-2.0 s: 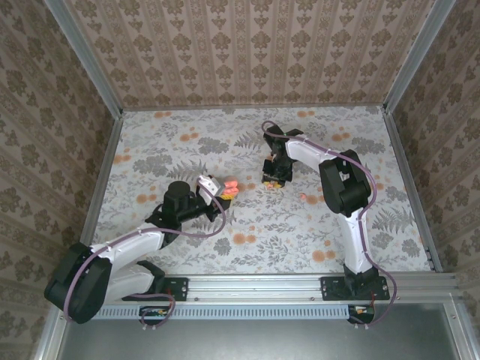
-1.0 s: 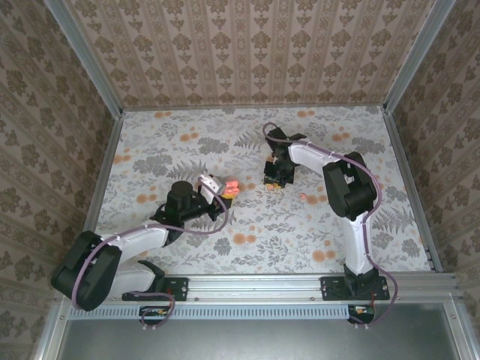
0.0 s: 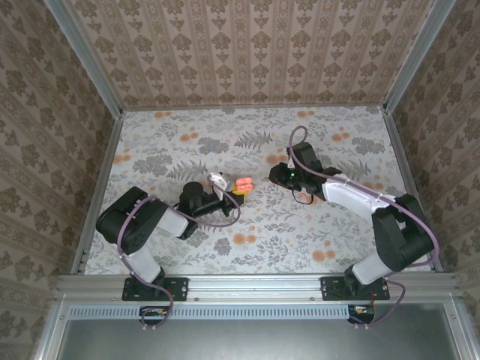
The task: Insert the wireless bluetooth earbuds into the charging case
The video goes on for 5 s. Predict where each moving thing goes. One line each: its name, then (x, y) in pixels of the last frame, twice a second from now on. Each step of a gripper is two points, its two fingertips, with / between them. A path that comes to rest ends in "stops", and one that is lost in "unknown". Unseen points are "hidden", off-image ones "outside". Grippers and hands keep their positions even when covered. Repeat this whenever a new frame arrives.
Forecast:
pink charging case: (244, 184) (247, 179) (247, 175) (246, 172) (246, 167) stops
robot's left gripper: (245, 188)/(247, 192) (248, 184)/(251, 188) (249, 178)/(252, 182) (249, 175)/(252, 179) (249, 172)/(252, 176) stops
robot's right gripper: (271, 176)/(275, 178) (265, 165)/(269, 166) (255, 167)/(259, 167) (248, 169)/(252, 168) (245, 168)/(249, 167) (243, 166)/(247, 165) (243, 165)/(247, 165) (242, 167)/(247, 167) stops

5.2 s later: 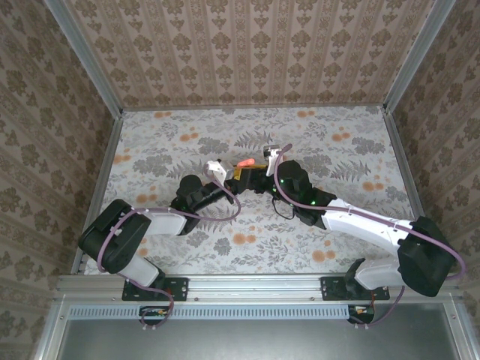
robot's right gripper: (240, 170)/(250, 169) (240, 170)/(251, 168) (239, 169)/(252, 167) (239, 168)/(251, 165) (239, 166)/(251, 164) (245, 160)/(254, 159) (260, 163)/(267, 159) (261, 183)/(266, 171) (253, 186)/(254, 176) (244, 178)/(245, 172) (241, 177)/(241, 172)

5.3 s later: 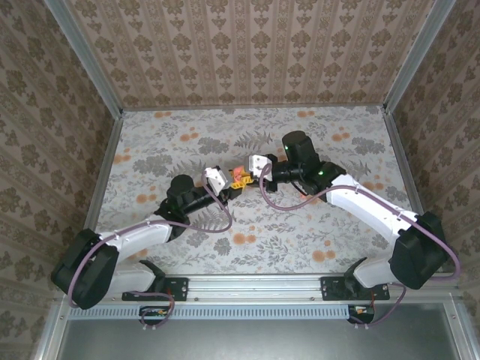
pink charging case: (240, 173) (241, 175) (242, 176) (244, 178) (245, 184) (243, 185) stops
pink earbud: (241, 175) (241, 177) (241, 180) (241, 182) (241, 187) (241, 189) stops
robot's left gripper: (243, 176)/(246, 181) (242, 176)/(245, 181) (242, 176)/(245, 181) (243, 181)/(246, 186) (244, 187)/(247, 192) (243, 188)/(246, 193) stops
robot's right gripper: (241, 179)/(241, 175) (241, 179)/(242, 173) (257, 170)/(259, 163) (271, 175)/(276, 168) (281, 183)/(289, 180) (289, 186)/(298, 186) (291, 188)/(301, 187) (290, 185)/(301, 185) (291, 189)/(300, 188) (292, 194)/(301, 193) (291, 196)/(300, 195)

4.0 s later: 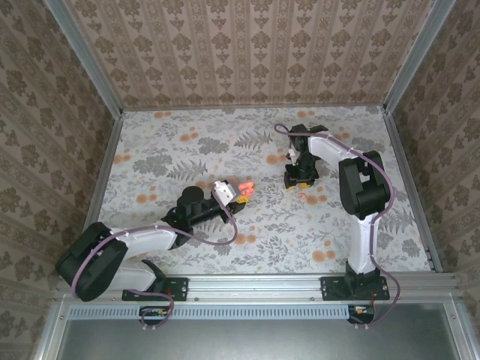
pink earbud: (302, 196) (302, 197) (302, 198) (303, 201) (304, 205) stops
robot's right gripper: (291, 189)/(300, 188) (292, 194)/(301, 193) (291, 196)/(300, 195) (290, 199)/(298, 198) (290, 205)/(297, 204) (291, 208)/(299, 207) (308, 197)/(318, 193) (302, 203)/(313, 199) (303, 208)/(313, 204) (302, 209)/(311, 205) (301, 210)/(310, 208)

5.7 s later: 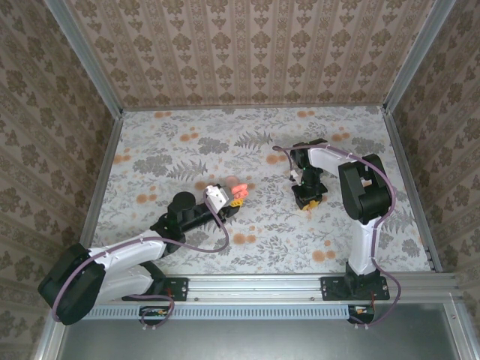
pink charging case: (240, 191) (245, 191) (250, 191) (256, 191) (257, 190) (258, 189) (258, 187) (258, 186) (258, 186) stops
pink earbud: (238, 195) (243, 195) (249, 195) (254, 194) (255, 193) (256, 192) (257, 191) (257, 190) (256, 189) stops
pink earbud: (308, 209) hidden hidden hidden hidden hidden hidden hidden hidden hidden (263, 182)
robot's left gripper: (239, 195)/(242, 199) (239, 195)/(242, 199) (247, 201)/(250, 205) (255, 195)/(258, 199) (257, 193)/(260, 197) (257, 193)/(260, 197) (257, 192)/(260, 196) (257, 190)/(260, 194) stops
robot's right gripper: (304, 210)/(310, 208) (301, 206)/(307, 205) (292, 199)/(297, 200) (281, 187)/(285, 189) (274, 178)/(278, 180) (266, 181)/(270, 182) (265, 182)/(269, 184) (264, 184)/(268, 185) (263, 184)/(267, 186) (260, 184)/(268, 187) (262, 178)/(271, 180)

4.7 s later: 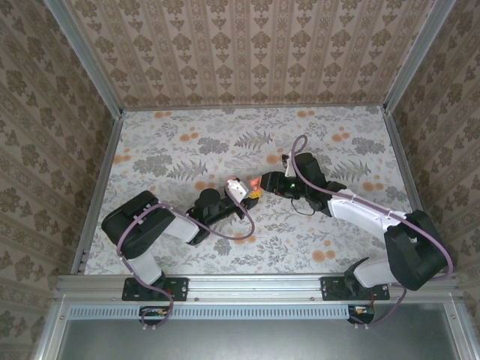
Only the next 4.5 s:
robot's right gripper: (260, 182)/(268, 185) (265, 176)/(274, 178) (283, 168)/(294, 162) (284, 183)/(287, 176) (276, 187)/(278, 179) (269, 181)/(270, 176) (267, 180)/(267, 177) (266, 182)/(266, 180) stops

